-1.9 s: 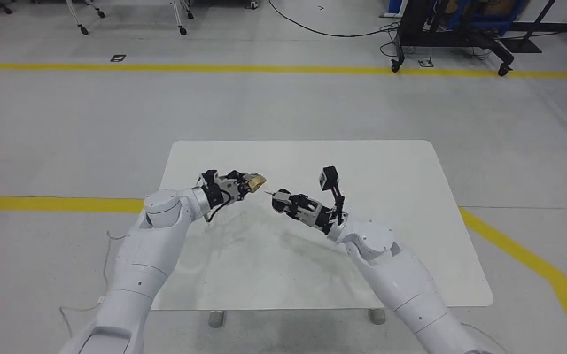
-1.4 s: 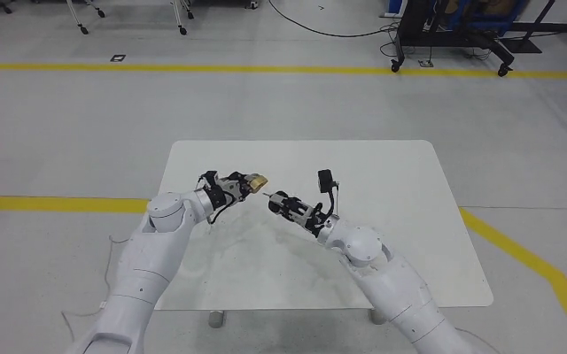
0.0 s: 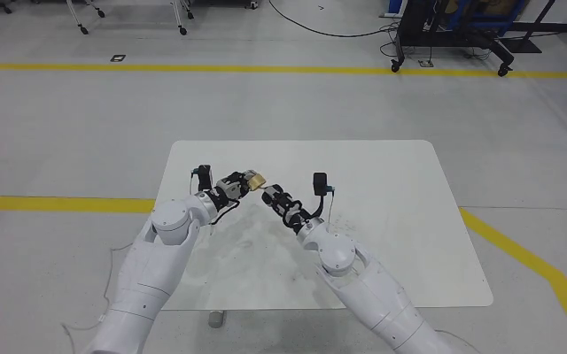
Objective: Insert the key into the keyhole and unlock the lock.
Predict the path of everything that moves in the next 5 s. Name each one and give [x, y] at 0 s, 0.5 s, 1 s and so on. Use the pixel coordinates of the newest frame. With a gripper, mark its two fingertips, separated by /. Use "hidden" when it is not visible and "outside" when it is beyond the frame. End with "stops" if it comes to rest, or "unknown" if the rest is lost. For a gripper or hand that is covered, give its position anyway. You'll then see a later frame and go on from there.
small metal key: [267, 189] [266, 188] [266, 187] [266, 187] [265, 184] [265, 182] [264, 184] [262, 189] [263, 190] [261, 188] [254, 179]
robot's left gripper: [257, 172]/[257, 172] [254, 170]/[254, 170] [256, 172]/[256, 171] [257, 172]/[257, 171] [256, 171]/[256, 171] [252, 168]/[252, 168] [254, 173]/[254, 172] [262, 181]/[262, 180] [265, 182]/[265, 181] [263, 180]/[263, 180] [256, 168]/[255, 168]
robot's right gripper: [265, 187]/[265, 187] [266, 185]/[267, 185] [267, 184]/[267, 184] [262, 186]/[262, 186] [267, 180]/[270, 184] [272, 172]/[284, 192] [298, 156]/[280, 183] [268, 181]/[268, 181] [257, 187]/[257, 188] [259, 182]/[259, 182] [274, 172]/[260, 195]

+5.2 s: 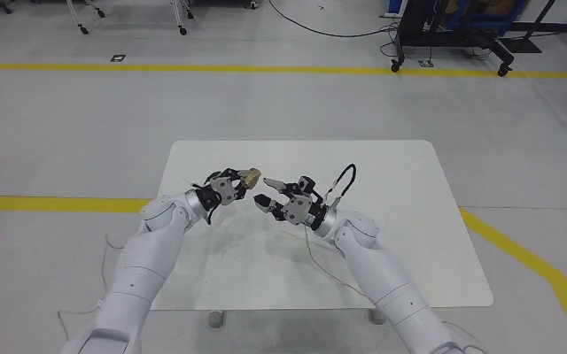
brass padlock: [249, 178] [253, 181] [253, 181] [252, 179] [254, 176] [257, 172] [259, 174] [274, 193] [283, 212] stops
small metal key: [255, 181] [260, 186] [260, 188] [258, 188] [261, 184] [268, 176] [271, 179] [284, 202] [291, 221] [299, 217] [297, 217]
robot's left gripper: [258, 170]/[257, 169] [262, 173]/[262, 173] [262, 174]/[262, 173] [260, 171]/[260, 170] [260, 170]/[259, 170] [253, 162]/[252, 162] [253, 164]/[253, 163] [273, 185]/[273, 185] [287, 202]/[288, 202] [278, 207]/[301, 208] [251, 173]/[287, 173]
robot's right gripper: [266, 176]/[254, 198] [261, 180]/[256, 190] [259, 185]/[259, 185] [256, 185]/[255, 186] [258, 183]/[258, 183] [269, 174]/[269, 175] [288, 158]/[274, 175] [373, 141]/[323, 172] [360, 142]/[315, 174] [353, 141]/[308, 174] [352, 141]/[308, 174]

